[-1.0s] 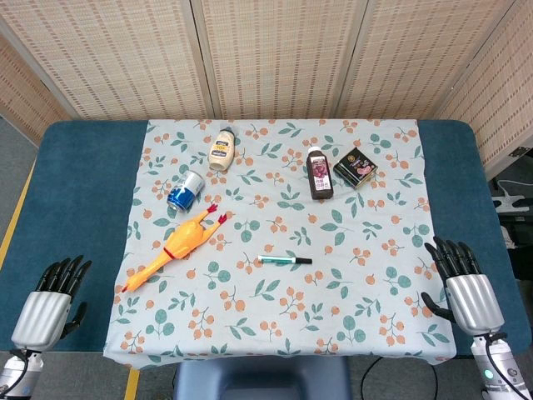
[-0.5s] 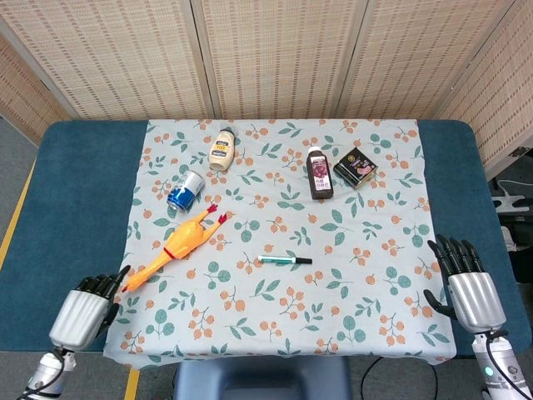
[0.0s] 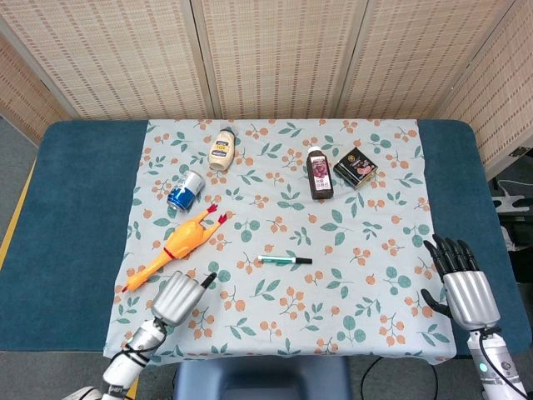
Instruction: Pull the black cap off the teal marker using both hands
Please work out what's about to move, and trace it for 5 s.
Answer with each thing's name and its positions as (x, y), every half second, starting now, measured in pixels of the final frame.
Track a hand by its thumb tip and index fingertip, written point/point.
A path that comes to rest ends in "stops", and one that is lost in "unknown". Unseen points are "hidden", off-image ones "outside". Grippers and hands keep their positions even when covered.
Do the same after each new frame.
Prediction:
teal marker: (280, 260) (280, 260) (280, 260) (280, 260) (279, 263) (278, 267) (276, 266) (264, 258) (268, 260) stops
black marker cap: (304, 261) (304, 261) (304, 261) (304, 259) (303, 266) (300, 278) (299, 276) (289, 264) (292, 266) stops
left hand: (200, 292)/(215, 274) (236, 286)/(247, 267) (257, 275)/(265, 259) (265, 265)/(271, 253) (266, 263)/(272, 251) (264, 263)/(270, 249) (260, 262)/(266, 248) (247, 257)/(251, 241) (250, 259)/(254, 242) stops
right hand: (422, 290)/(425, 242) (426, 288)/(429, 238) (428, 287)/(430, 238) (430, 286)/(433, 238) (431, 286)/(435, 238) (422, 287)/(424, 239) (398, 290)/(397, 242) (342, 283)/(342, 262) (322, 272)/(324, 252) (310, 271)/(312, 255) (302, 270)/(305, 259)

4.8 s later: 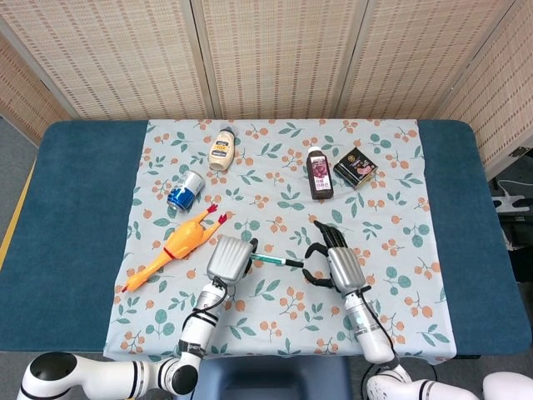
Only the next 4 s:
teal marker: (270, 259) (270, 259) (269, 259) (268, 256) (264, 249) (252, 247) (240, 258) stops
black marker cap: (295, 263) (295, 264) (294, 263) (296, 260) (303, 256) (324, 258) (327, 267) stops
left hand: (252, 258)/(256, 241) (252, 258)/(257, 241) (251, 257)/(256, 240) (250, 255)/(254, 238) (245, 249)/(249, 232) (233, 248)/(237, 229) (223, 259)/(226, 241) (225, 267)/(230, 247) (217, 274)/(230, 238)
right hand: (304, 271)/(306, 257) (299, 269)/(302, 262) (298, 267)/(301, 260) (300, 265)/(303, 258) (307, 261)/(311, 254) (328, 262)/(331, 255) (332, 272)/(334, 265) (341, 270)/(337, 241) (379, 282)/(377, 240)

